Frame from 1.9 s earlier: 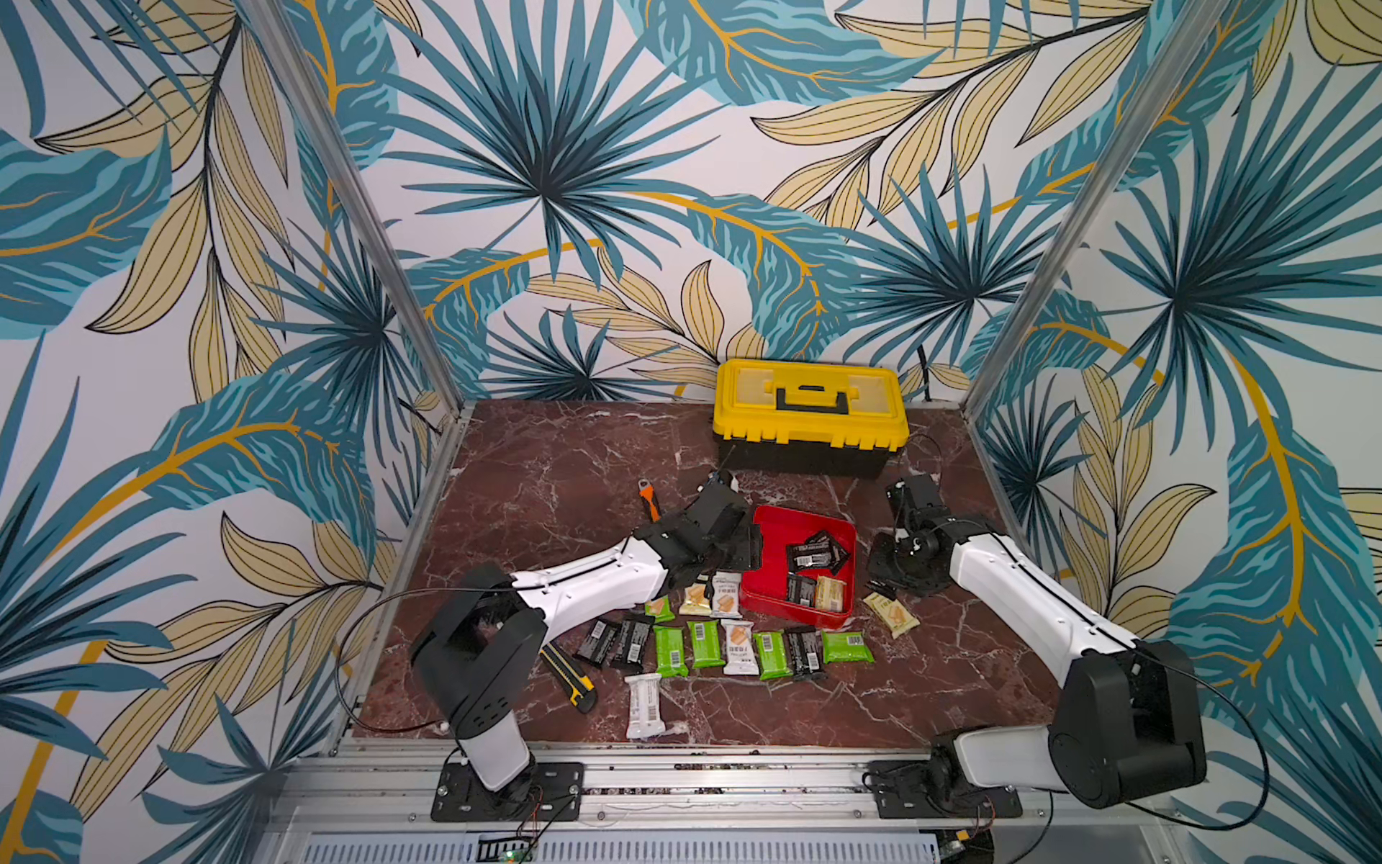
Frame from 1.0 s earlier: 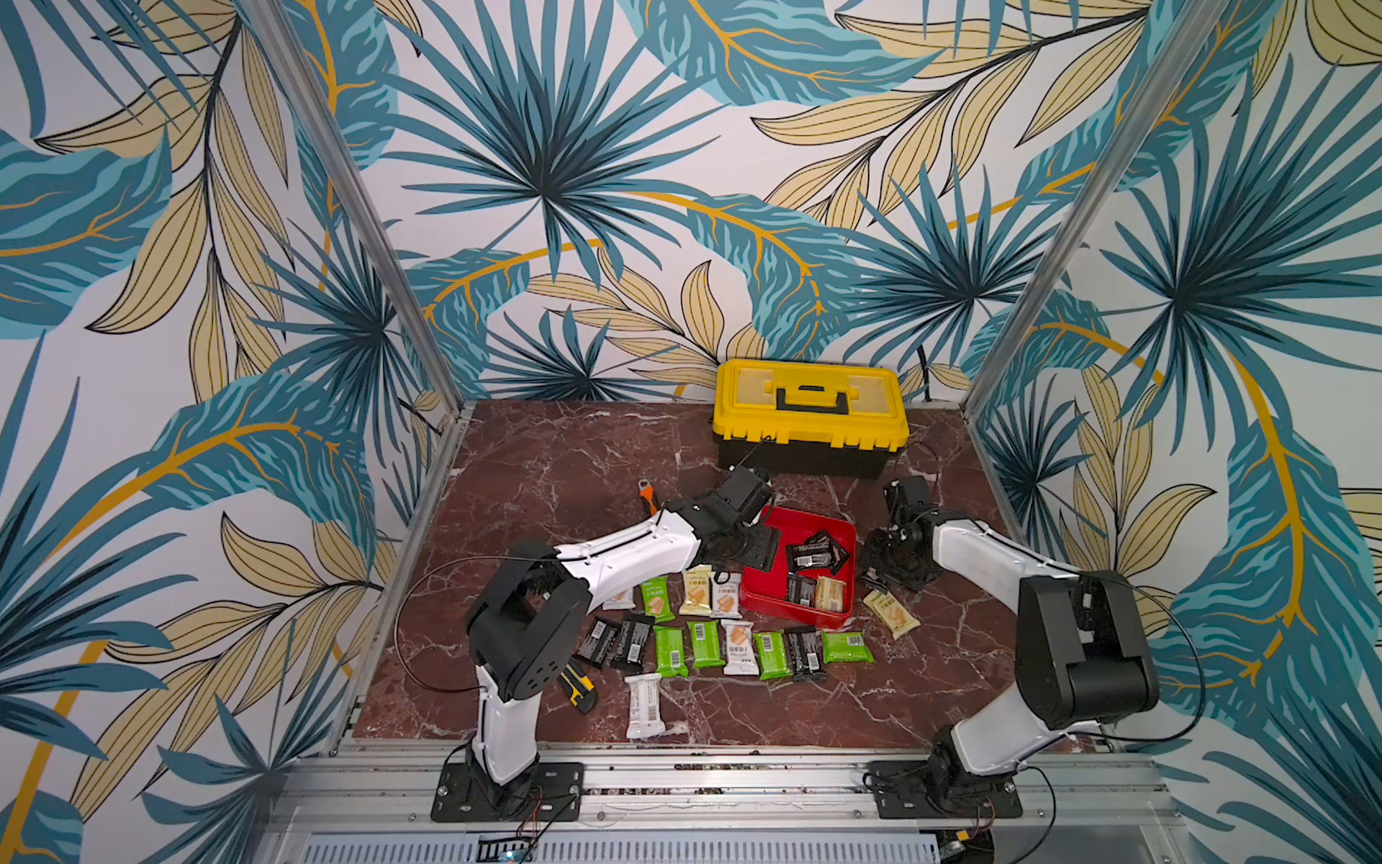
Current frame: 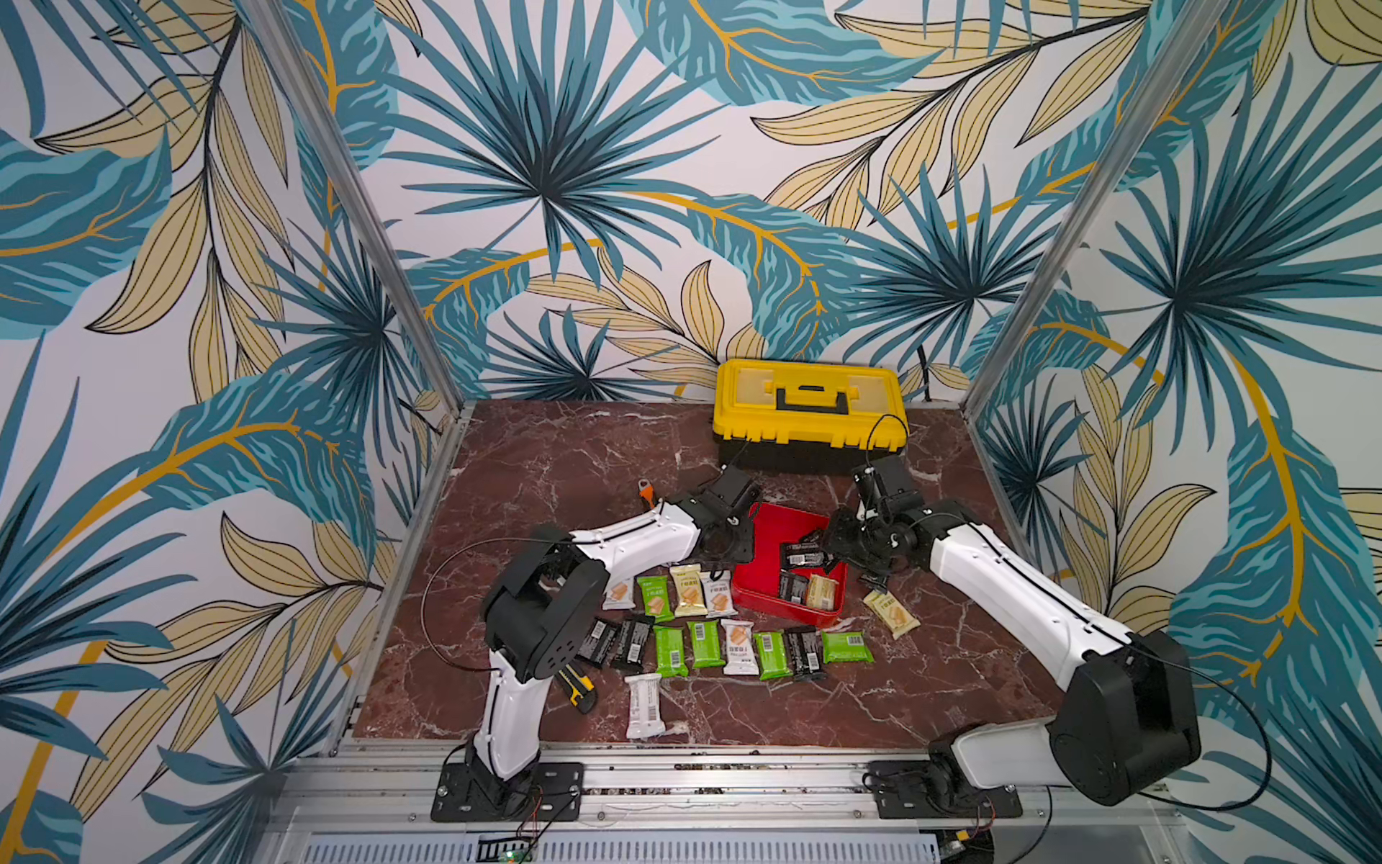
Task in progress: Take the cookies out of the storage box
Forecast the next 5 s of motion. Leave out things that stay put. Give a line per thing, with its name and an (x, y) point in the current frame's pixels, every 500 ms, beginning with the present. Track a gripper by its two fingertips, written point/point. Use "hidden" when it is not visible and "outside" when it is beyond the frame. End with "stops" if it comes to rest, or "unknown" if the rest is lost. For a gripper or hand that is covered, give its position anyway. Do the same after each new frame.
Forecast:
black cookie packet: (803, 555) (795, 555) (794, 548) (792, 546) (792, 545) (789, 546) (786, 545) (784, 546) (790, 543) (827, 538) (911, 572)
left gripper: (739, 562)/(749, 555) (734, 557)/(747, 553) (739, 554)/(752, 548) (732, 544)/(745, 534) (713, 529)/(726, 513) stops
right gripper: (825, 540)/(838, 562) (818, 536)/(833, 559) (795, 532)/(814, 555) (786, 533)/(807, 554) (784, 531)/(805, 553) (782, 531)/(804, 552) (780, 532)/(800, 550) (782, 535)/(795, 548) (791, 532)/(802, 544) (828, 529)/(839, 542) (905, 557)/(922, 564)

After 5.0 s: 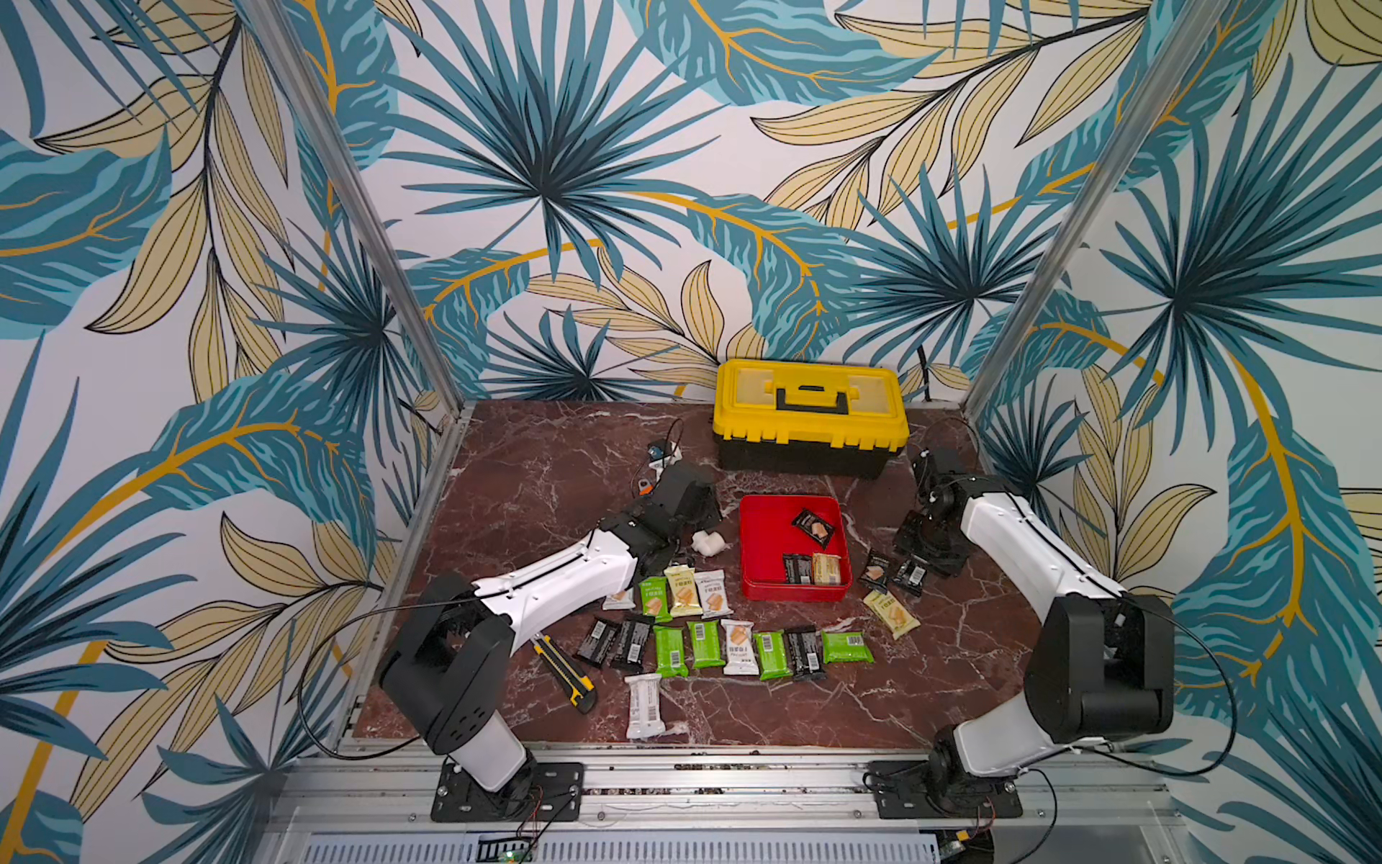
black cookie packet: (797, 570) (797, 570) (797, 570) (797, 570) (797, 570) (799, 570) (797, 570) (795, 569) (796, 563) (839, 551) (878, 541)
right gripper: (905, 557)/(922, 564) (905, 557)/(932, 567) (890, 553)/(923, 566) (814, 530)/(841, 546) (782, 547)/(815, 556) (777, 563)/(810, 568) (783, 568)/(806, 570) (786, 566)/(804, 569) (788, 557)/(805, 559) (830, 541)/(848, 543) (869, 528)/(887, 531)

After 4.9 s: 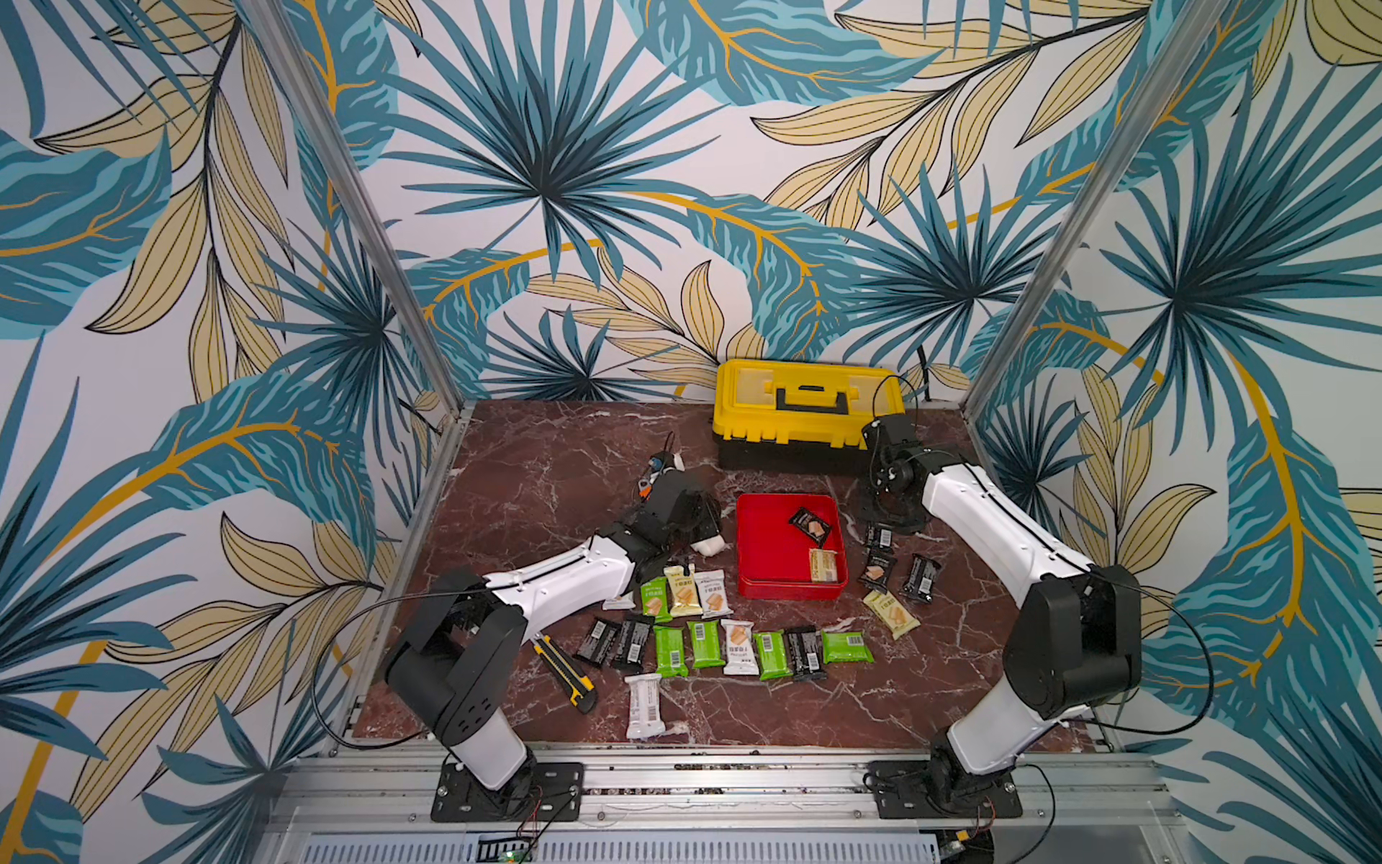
left gripper: (704, 540)/(719, 525) (715, 551)/(734, 538) (730, 551)/(749, 540) (732, 557)/(747, 551) stops
right gripper: (872, 527)/(890, 529) (857, 534)/(877, 538) (842, 536)/(875, 546) (812, 525)/(842, 538) (792, 551)/(827, 555) (790, 559)/(823, 562) (784, 559)/(816, 562) (782, 559)/(814, 562) (784, 566)/(812, 566) (788, 564)/(805, 564) (794, 553)/(811, 553)

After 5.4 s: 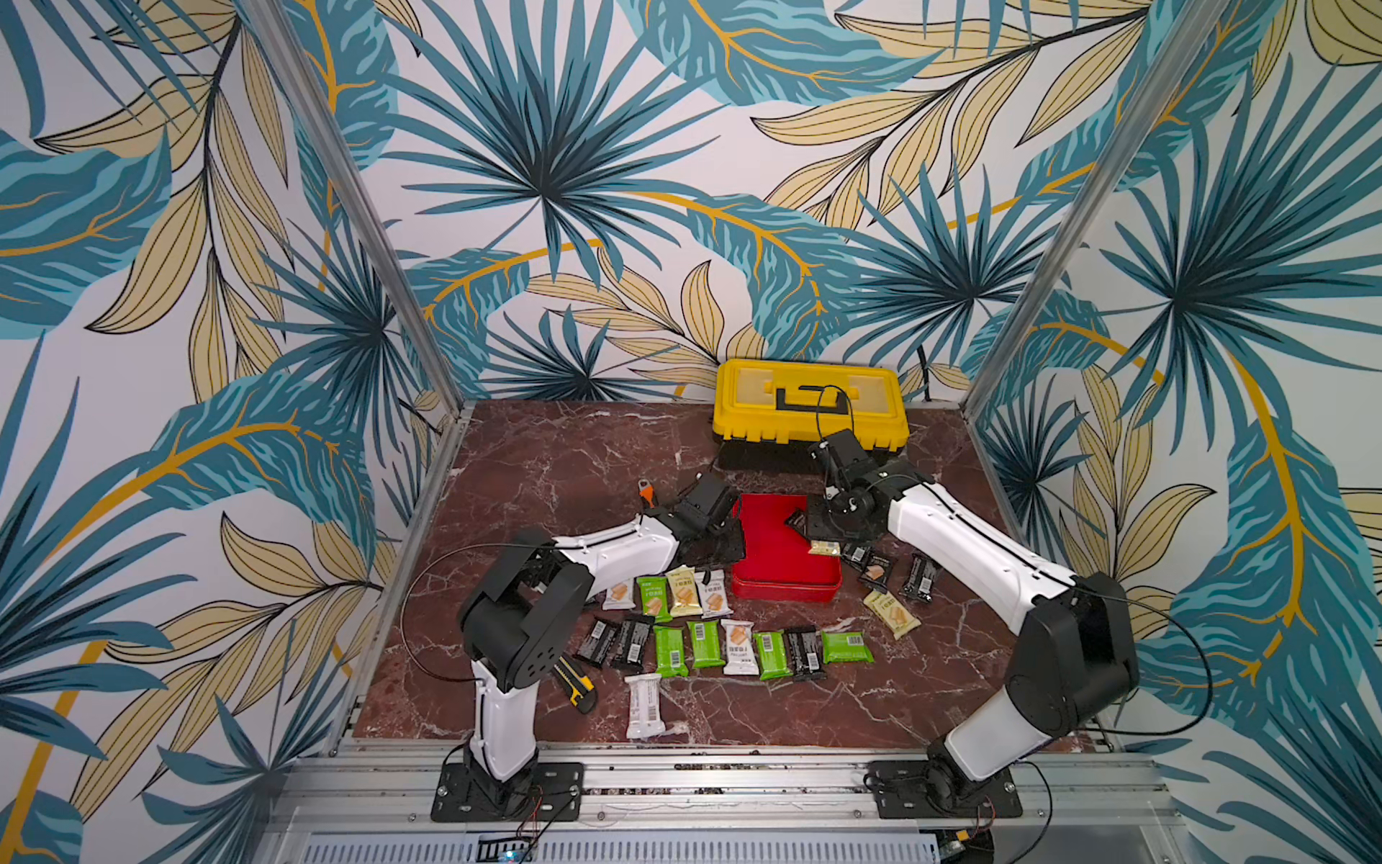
beige cookie packet: (825, 542) (875, 596) (855, 607) stops
right gripper: (816, 536)/(833, 538) (868, 588)/(885, 590) (849, 596)/(868, 600) (840, 573)/(866, 581) (802, 534)/(826, 549) (791, 525)/(816, 540) (787, 526)/(815, 540) (783, 530)/(811, 541) (780, 529)/(808, 541) (780, 527)/(805, 537) (781, 527)/(798, 534)

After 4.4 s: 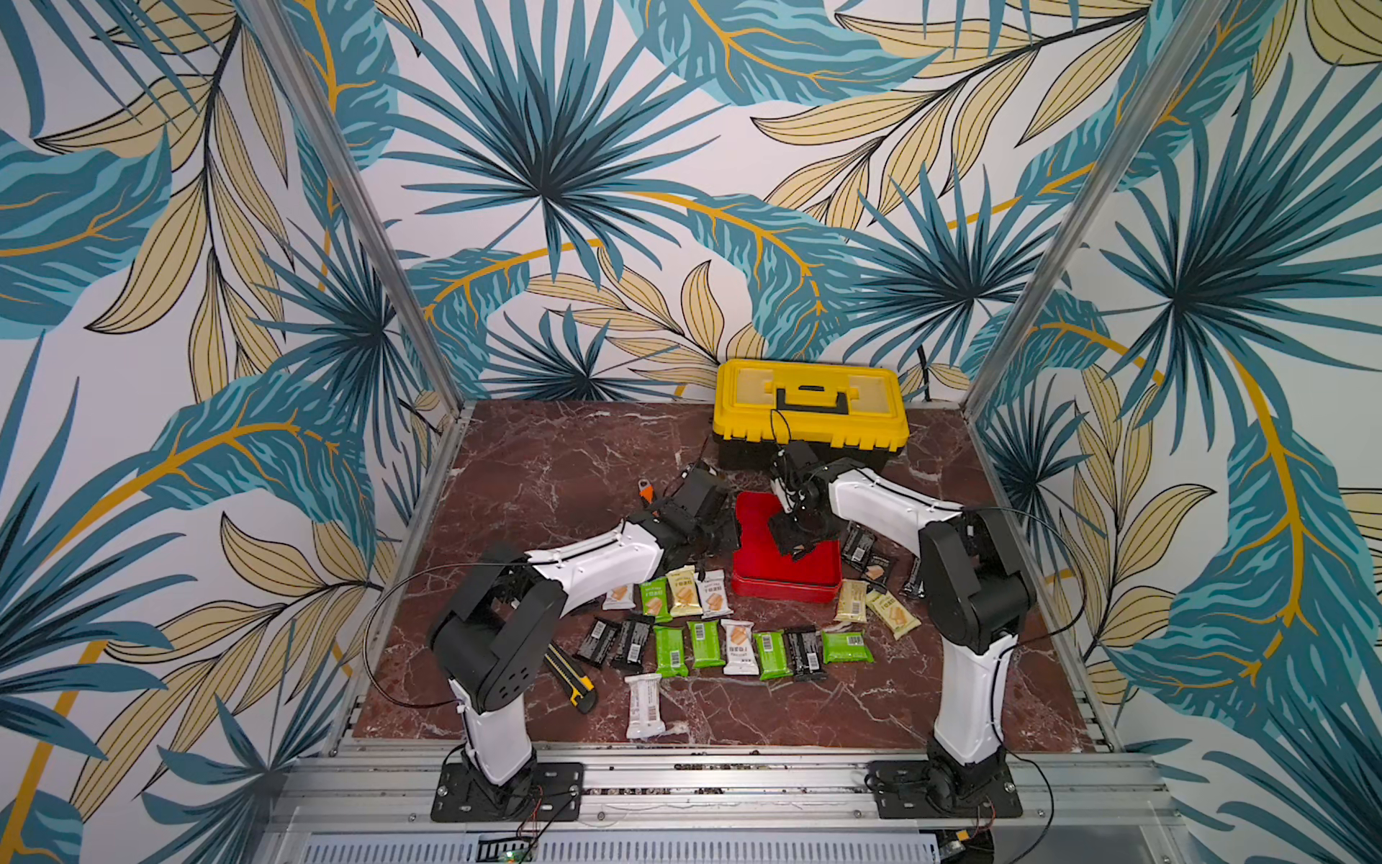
black packet with cookie picture: (790, 536) (790, 536) (793, 534) (823, 555) (868, 616) (892, 662) stops
left gripper: (726, 551)/(741, 542) (724, 551)/(739, 542) (723, 551)/(739, 542) (722, 551)/(739, 542) (715, 552)/(733, 542) (710, 553)/(728, 542) (684, 550)/(703, 532) (588, 537)/(614, 521) (532, 544)/(560, 529) (538, 561)/(565, 545) (540, 564)/(568, 549)
right gripper: (780, 527)/(805, 538) (781, 527)/(799, 535) (786, 526)/(801, 532) (817, 546)/(832, 551) (863, 606)/(878, 613) (887, 652)/(904, 661) (902, 614)/(925, 630) (889, 573)/(914, 589) (871, 551)/(896, 562) (865, 541)/(891, 550) (864, 540)/(890, 549)

